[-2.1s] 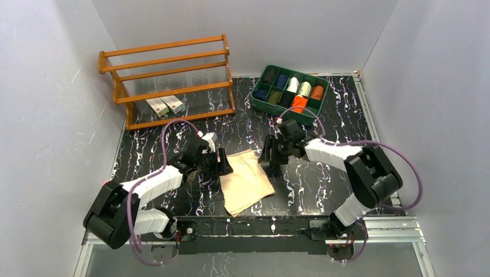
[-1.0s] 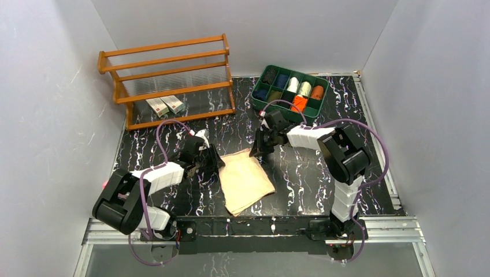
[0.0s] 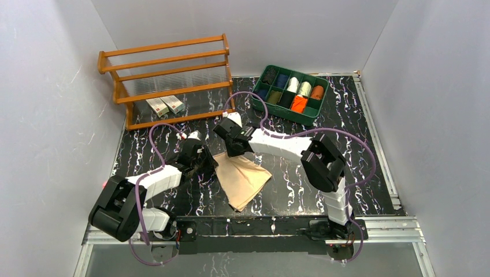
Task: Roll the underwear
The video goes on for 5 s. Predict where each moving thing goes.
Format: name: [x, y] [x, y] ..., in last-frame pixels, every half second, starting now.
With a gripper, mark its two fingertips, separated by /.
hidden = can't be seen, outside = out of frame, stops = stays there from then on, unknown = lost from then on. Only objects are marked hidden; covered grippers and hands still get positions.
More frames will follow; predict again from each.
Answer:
robot's left gripper: [213, 165]/[216, 164] [213, 165]/[216, 165] [212, 166]/[214, 166] [211, 167]/[213, 166] [203, 168]/[214, 164] [209, 165]/[220, 159] [213, 162]/[222, 157] [215, 160]/[220, 158] stops
robot's right gripper: [234, 153]/[234, 153] [225, 159]/[225, 159] [218, 167]/[221, 167] [216, 158]/[227, 155] [249, 176]/[259, 170] [248, 175]/[256, 167] [248, 180]/[254, 172] [249, 188]/[255, 178] [249, 191]/[255, 179] [253, 184]/[256, 178] [253, 182]/[253, 182]

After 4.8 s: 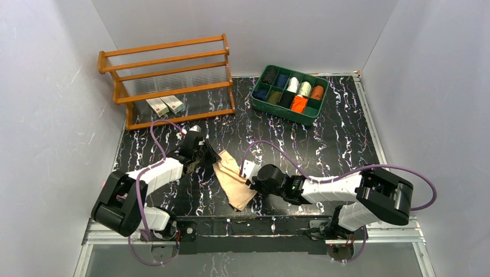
beige underwear: [234, 181] [234, 179] [230, 171] [227, 168] [228, 172] [229, 174] [229, 175] [229, 176] [236, 175] [249, 173] [252, 171]
robot's left gripper: [217, 159]/[219, 158] [217, 157]/[219, 157] [213, 147]/[215, 147] [210, 145]/[212, 144] [208, 150]/[210, 149] [202, 151]/[211, 147] [209, 136]/[217, 133] [219, 151]/[223, 150] [214, 157]/[217, 156] [208, 162]/[219, 160] [221, 156]/[234, 157]
robot's right gripper: [253, 184]/[255, 180] [253, 180]/[253, 180] [241, 177]/[241, 177] [227, 183]/[227, 183] [230, 189]/[230, 189] [221, 186]/[229, 179] [238, 172]/[238, 172] [246, 183]/[246, 183] [256, 171]/[256, 171] [258, 155]/[265, 153] [266, 177]/[282, 180]

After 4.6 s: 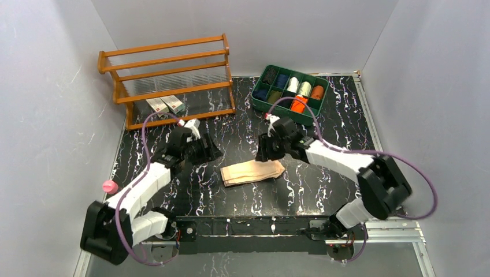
robot's left gripper: [209, 157]/[222, 155] [222, 159]/[235, 160] [227, 169]/[238, 170] [237, 191]/[249, 191] [224, 185]/[241, 184] [219, 176]/[237, 172] [212, 181]/[230, 176] [214, 182]/[232, 177] [215, 179]/[232, 174] [215, 180]/[233, 175] [217, 183]/[233, 179]
robot's right gripper: [256, 160]/[266, 158] [267, 176]/[283, 181] [265, 159]/[280, 166] [251, 138]/[266, 138] [266, 153]/[282, 154] [256, 148]/[270, 150] [243, 139]/[258, 138] [261, 160]/[275, 162] [258, 183]/[268, 189] [254, 186]/[263, 192] [255, 189]/[258, 191]

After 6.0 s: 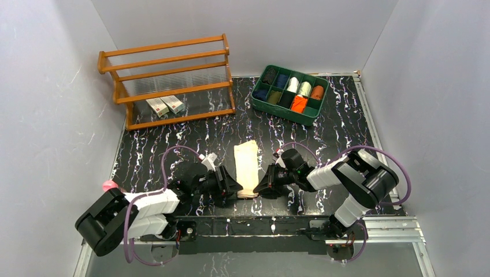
robot's left gripper: [233, 190]/[242, 189] [238, 188]/[243, 186] [238, 188]/[240, 187] [233, 186]/[235, 186] [228, 187]/[230, 187] [228, 187]/[230, 187] [231, 187]/[233, 187] [231, 187]/[233, 187] [228, 186]/[235, 185] [220, 185]/[233, 182] [221, 189]/[232, 183]
robot's right gripper: [254, 191]/[255, 192] [254, 192]/[255, 192] [253, 192]/[254, 193] [248, 181]/[258, 183] [255, 182]/[259, 168] [249, 196]/[245, 184] [246, 198]/[242, 188] [243, 197]/[242, 193] [242, 196]/[242, 194] [238, 196]/[238, 194] [238, 196]/[238, 194]

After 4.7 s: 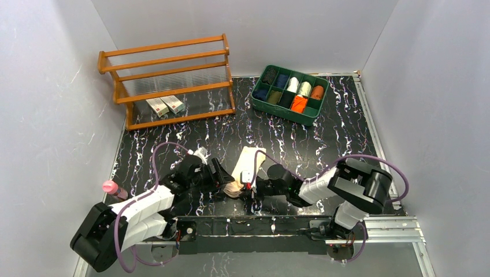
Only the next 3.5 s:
robot's left gripper: [221, 185]/[233, 181] [221, 190]/[231, 185] [225, 193]/[227, 192] [221, 193]/[223, 192] [222, 191]/[224, 190] [233, 194]/[235, 193] stops
robot's right gripper: [239, 194]/[239, 192] [237, 198]/[237, 196] [234, 199]/[234, 197] [243, 208]/[246, 184] [243, 204]/[245, 186] [243, 208]/[242, 194] [241, 206]/[242, 192] [245, 177]/[262, 171]

